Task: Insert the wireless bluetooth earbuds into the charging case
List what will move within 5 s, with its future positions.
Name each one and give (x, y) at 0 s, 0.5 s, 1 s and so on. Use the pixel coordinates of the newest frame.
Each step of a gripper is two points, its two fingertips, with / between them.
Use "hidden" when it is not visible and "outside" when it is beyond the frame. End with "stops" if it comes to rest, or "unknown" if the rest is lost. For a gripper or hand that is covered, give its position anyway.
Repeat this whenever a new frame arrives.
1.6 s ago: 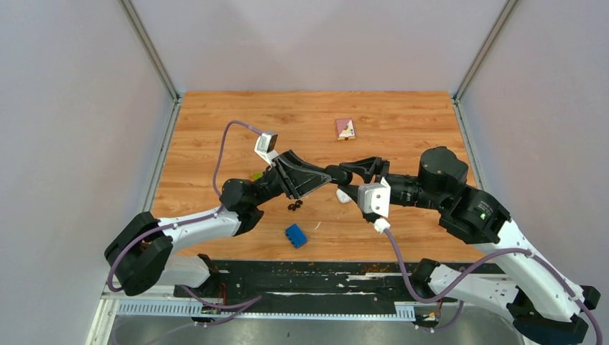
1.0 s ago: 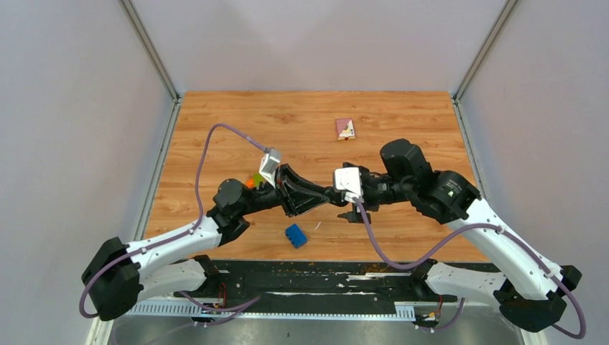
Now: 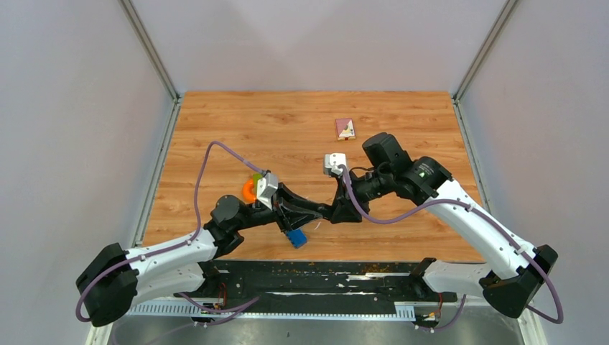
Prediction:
black charging case: (327, 212) (327, 210) (328, 210) (328, 211) (328, 211) (329, 212) (329, 210) (327, 208) (313, 199) (301, 192) (302, 193)
robot's left gripper: (321, 207)/(322, 212) (322, 206)/(324, 218) (328, 209)/(330, 220) (328, 212)/(329, 218) (327, 213)/(328, 219) (328, 213)/(328, 219) (328, 214)/(329, 220) (326, 213)/(327, 219) (306, 204)/(308, 211) (303, 196)/(304, 204) (303, 198)/(305, 205)
robot's right gripper: (331, 222)/(330, 210) (333, 216)/(332, 208) (335, 213)/(333, 204) (336, 214)/(334, 206) (335, 221)/(332, 204) (332, 219)/(331, 201) (330, 206)/(331, 188) (335, 182)/(336, 164) (341, 159)/(343, 153) (307, 184)/(306, 178) (301, 197)/(299, 191)

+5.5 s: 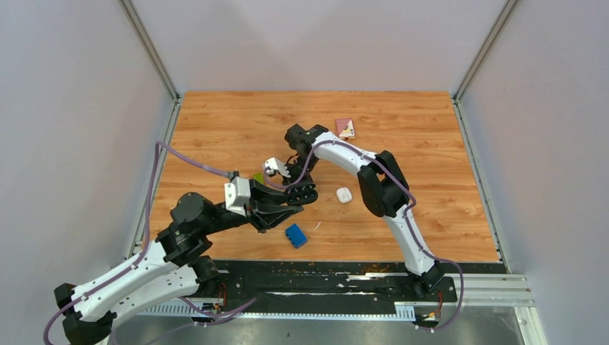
black charging case: (302, 194) (302, 195) (302, 195) (302, 195) (304, 195) (304, 195) (305, 196) (312, 200) (320, 204) (325, 206) (326, 206)
black earbud: hidden hidden hidden hidden hidden hidden (326, 170) (340, 159) hidden hidden hidden
robot's left gripper: (303, 198)/(304, 205) (303, 200)/(304, 206) (303, 200)/(304, 207) (303, 200)/(305, 207) (305, 200)/(306, 207) (305, 200)/(307, 207) (306, 201)/(308, 207) (308, 202)/(309, 209) (316, 213)/(317, 219) (324, 211)/(325, 217) (324, 208)/(326, 214)
robot's right gripper: (297, 199)/(295, 193) (296, 201)/(294, 195) (297, 204)/(295, 198) (303, 207)/(300, 202) (306, 209)/(303, 205) (304, 206)/(303, 205) (307, 197)/(307, 196) (355, 145)/(355, 143) (343, 173)/(343, 170) (322, 200)/(321, 198) (322, 205)/(321, 203)

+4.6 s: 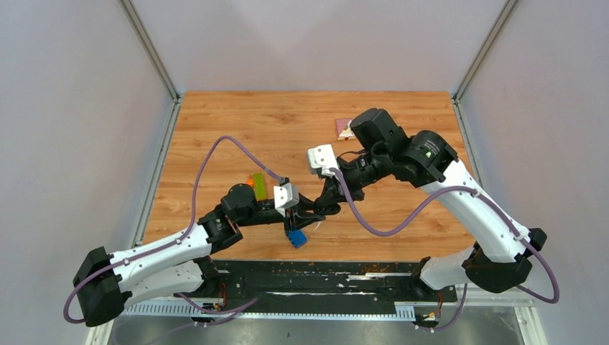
black charging case: (326, 207) (326, 206) (325, 205) (325, 204) (325, 204) (320, 200) (306, 188) (304, 186) (299, 186) stops
black earbud: hidden hidden hidden hidden hidden (325, 198) (313, 189) (310, 187) (306, 187) stops
robot's left gripper: (324, 210)/(325, 216) (324, 208)/(326, 214) (324, 207)/(325, 214) (324, 207)/(325, 214) (324, 207)/(325, 213) (319, 205)/(320, 211) (307, 193)/(308, 200) (304, 190)/(306, 197) (300, 190)/(302, 197) stops
robot's right gripper: (321, 202)/(320, 200) (321, 204)/(321, 202) (320, 203)/(320, 200) (319, 206)/(319, 203) (323, 207)/(320, 198) (348, 135)/(349, 130) (335, 163)/(336, 161) (300, 193)/(302, 188) (292, 199)/(294, 194) (289, 206)/(292, 200) (294, 210)/(296, 205)

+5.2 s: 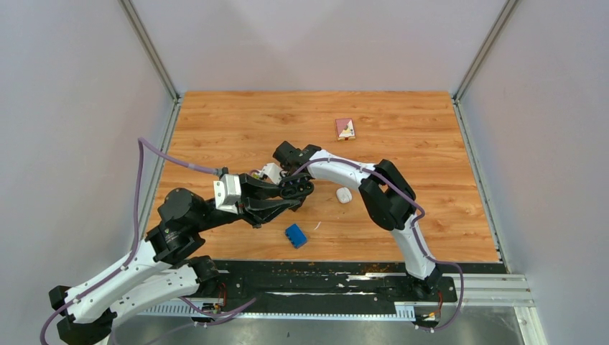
black earbud: (293, 208) (319, 204) (335, 206) (335, 218) hidden hidden hidden hidden hidden hidden (338, 211)
robot's right gripper: (294, 209)/(296, 205) (313, 202)/(314, 198) (343, 207)/(343, 201) (333, 206)/(332, 202) (346, 229)/(345, 224) (336, 229)/(334, 222) (335, 229)/(333, 224) (336, 228)/(333, 223) (334, 223)/(332, 218) (333, 218)/(331, 214) (328, 202)/(327, 199)

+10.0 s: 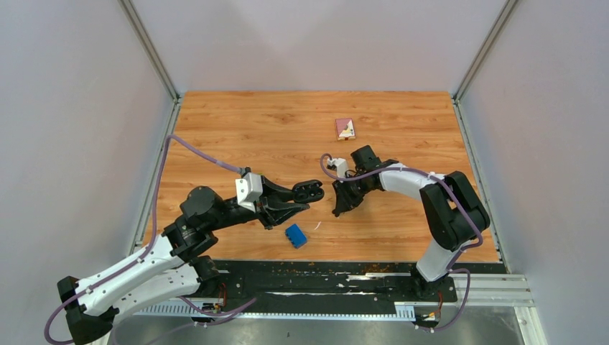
black charging case: (307, 192) (309, 193) (309, 196) hidden hidden hidden (315, 216) stops
black earbud: (336, 213) (343, 206) (360, 201) hidden hidden hidden hidden hidden hidden hidden hidden
robot's left gripper: (308, 196)/(309, 203) (308, 197)/(310, 203) (308, 199)/(310, 206) (311, 209)/(312, 216) (311, 216)/(312, 222) stops
robot's right gripper: (336, 212)/(337, 210) (339, 207)/(340, 206) (365, 202)/(365, 200) (348, 209)/(347, 207) (332, 213)/(331, 211) (328, 214)/(327, 212) (326, 216)/(326, 214) stops

